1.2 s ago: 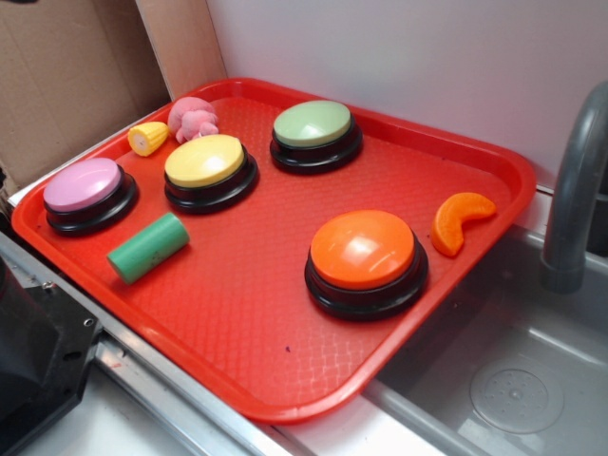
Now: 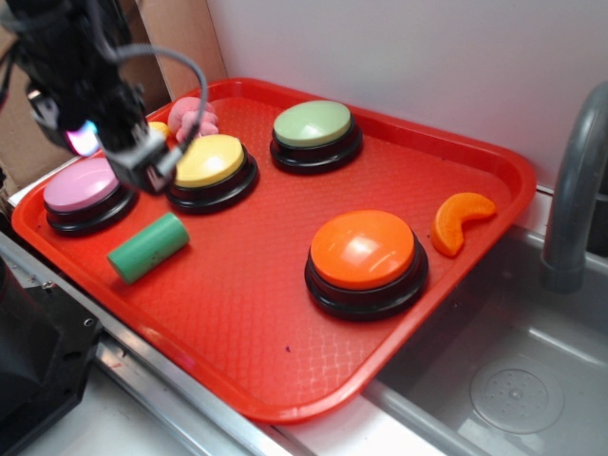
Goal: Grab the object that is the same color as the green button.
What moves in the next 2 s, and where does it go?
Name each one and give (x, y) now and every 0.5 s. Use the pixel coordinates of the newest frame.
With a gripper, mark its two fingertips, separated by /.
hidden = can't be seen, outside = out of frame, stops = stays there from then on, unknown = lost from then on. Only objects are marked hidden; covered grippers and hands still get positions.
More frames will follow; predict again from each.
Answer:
green cylinder: (148, 248) (148, 248) (148, 248) (151, 212) (155, 175)
robot's right gripper: (96, 155)/(155, 183) (110, 221)/(166, 252) (135, 243)/(185, 272) (154, 250)/(192, 270) (154, 201)/(197, 215)

